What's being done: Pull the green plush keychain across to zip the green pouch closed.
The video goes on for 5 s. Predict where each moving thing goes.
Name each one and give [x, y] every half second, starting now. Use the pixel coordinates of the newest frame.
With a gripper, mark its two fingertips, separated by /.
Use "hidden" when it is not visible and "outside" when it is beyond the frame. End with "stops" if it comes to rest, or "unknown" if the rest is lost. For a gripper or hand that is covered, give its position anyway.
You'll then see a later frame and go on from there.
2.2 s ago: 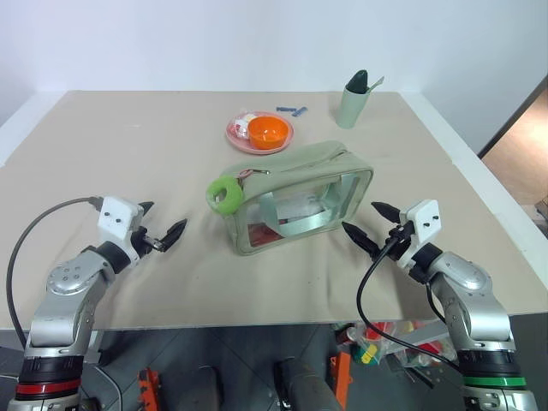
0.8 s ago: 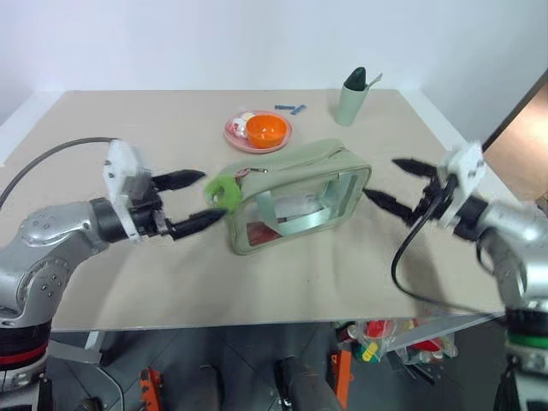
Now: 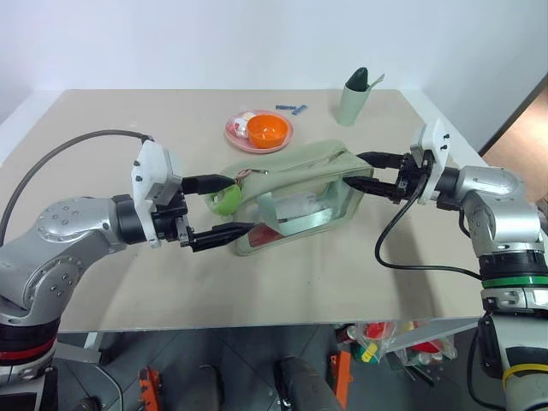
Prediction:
green pouch with clear window: [294, 198] [285, 190] [272, 199] [271, 202] [271, 198] [269, 203] stops
green plush ring keychain: [223, 196] [208, 165] [195, 169] [195, 171] [191, 169] [188, 179] [188, 179] [191, 168] [220, 154] [257, 159] [252, 162]
left gripper: [236, 181]/[255, 225] [232, 180]/[251, 222] [231, 179]/[251, 219] [232, 177]/[253, 216] [223, 170]/[247, 206] [192, 165]/[218, 192] [171, 174]/[193, 191] [185, 171]/[195, 177] [217, 158]/[221, 161] [256, 165]/[262, 176] [229, 168]/[242, 195]
right gripper: [355, 155]/[342, 179] [346, 165]/[337, 174] [335, 174]/[325, 184] [335, 179]/[325, 188] [334, 177]/[324, 186] [331, 183]/[321, 192] stops

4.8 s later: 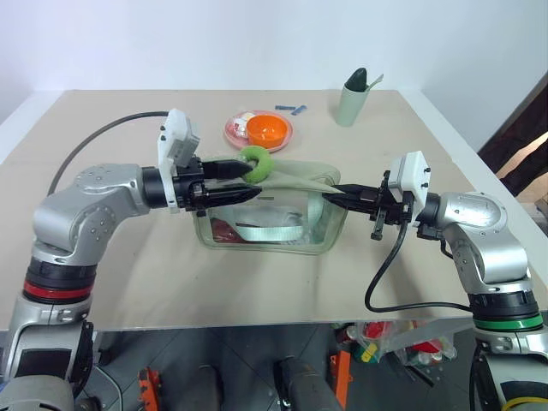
green pouch with clear window: [270, 205] [270, 205] [269, 205] [270, 206] [274, 207] [279, 210] [282, 209] [288, 190] [289, 191] [301, 187] [296, 187]
green plush ring keychain: [255, 164] [247, 159] [246, 158] [247, 158] [251, 160] [256, 163] [262, 162] [275, 137] [297, 137] [401, 133] hidden
left gripper: [253, 167]/[262, 189] [193, 170]/[212, 204] [193, 183]/[211, 201] [203, 191]/[211, 197] [206, 193]/[213, 197] [210, 194]/[218, 199] [212, 193]/[221, 199] [222, 186]/[230, 190] [224, 187]/[232, 191] [235, 181]/[242, 186] [232, 176]/[240, 179]
right gripper: [330, 186]/[322, 195] [330, 186]/[322, 195] [329, 183]/[320, 193] [337, 159]/[326, 179] [323, 125]/[309, 158] [262, 130]/[246, 154] [259, 157]/[254, 162] [272, 127]/[267, 131] [295, 129]/[290, 134] [401, 126]/[396, 129] [372, 174]/[367, 179]

